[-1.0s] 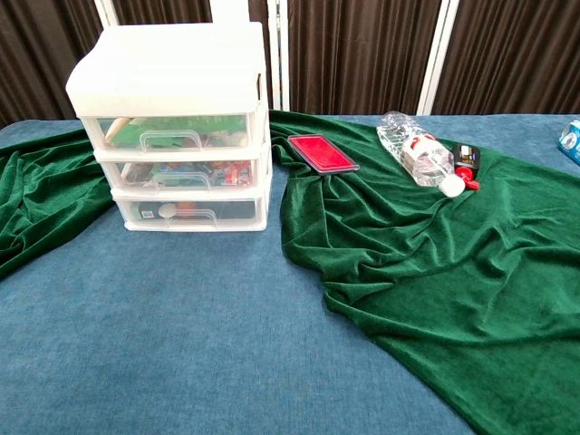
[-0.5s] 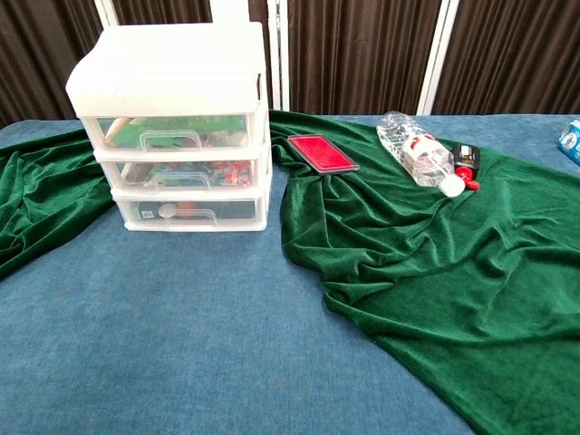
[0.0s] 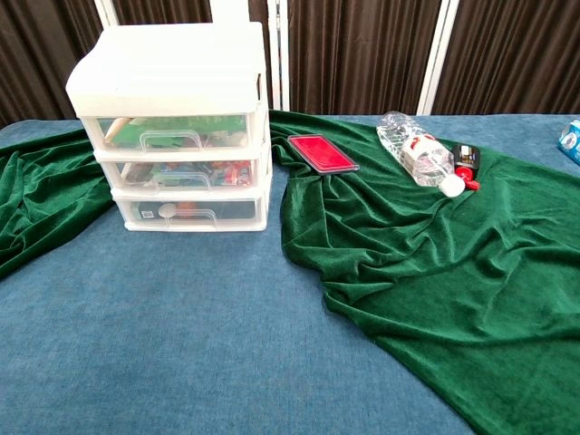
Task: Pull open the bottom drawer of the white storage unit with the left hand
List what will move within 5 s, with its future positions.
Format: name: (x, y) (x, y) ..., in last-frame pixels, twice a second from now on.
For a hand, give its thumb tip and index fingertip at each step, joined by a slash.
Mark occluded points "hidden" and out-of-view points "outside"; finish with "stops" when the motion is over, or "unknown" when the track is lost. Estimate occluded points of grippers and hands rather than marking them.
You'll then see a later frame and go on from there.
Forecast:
white plastic storage unit: (178, 125) (178, 125) (178, 125) (178, 125) (178, 125) (178, 125) (178, 125) (181, 126) (188, 129) (185, 138) (185, 138)
clear plastic drawer: (195, 198) (195, 198) (195, 198) (195, 198) (195, 198) (195, 198) (195, 198) (197, 200) (203, 204) (199, 217) (195, 226)
left robot hand: outside (0, 188)/(34, 150) (93, 229)/(125, 198) (139, 235)/(163, 214) (165, 240)/(185, 223) (185, 237)/(203, 222) (196, 236)/(214, 223) (199, 238)/(219, 227) (203, 247)/(226, 233) (194, 264)/(220, 249) (187, 276)/(216, 261)

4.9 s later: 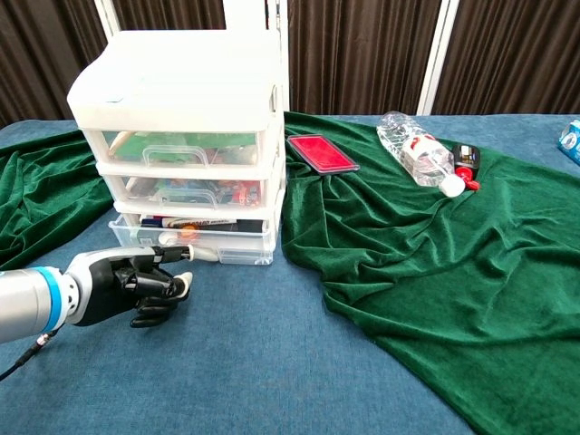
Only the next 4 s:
clear plastic drawer: (196, 224) (191, 233) (191, 233) (191, 233) (191, 233) (185, 248) (181, 258) stops
green marker with red cap: hidden (196, 220) (196, 220) (196, 220) (196, 220) (188, 233) (185, 240) stops
left robot hand: (190, 274)/(217, 257) (175, 286)/(210, 274) (141, 281)/(180, 267) (123, 247)/(161, 228) (139, 235)/(170, 224) (138, 246)/(158, 254) (126, 260)/(141, 279) (121, 258)/(155, 245) (115, 267)/(149, 257)

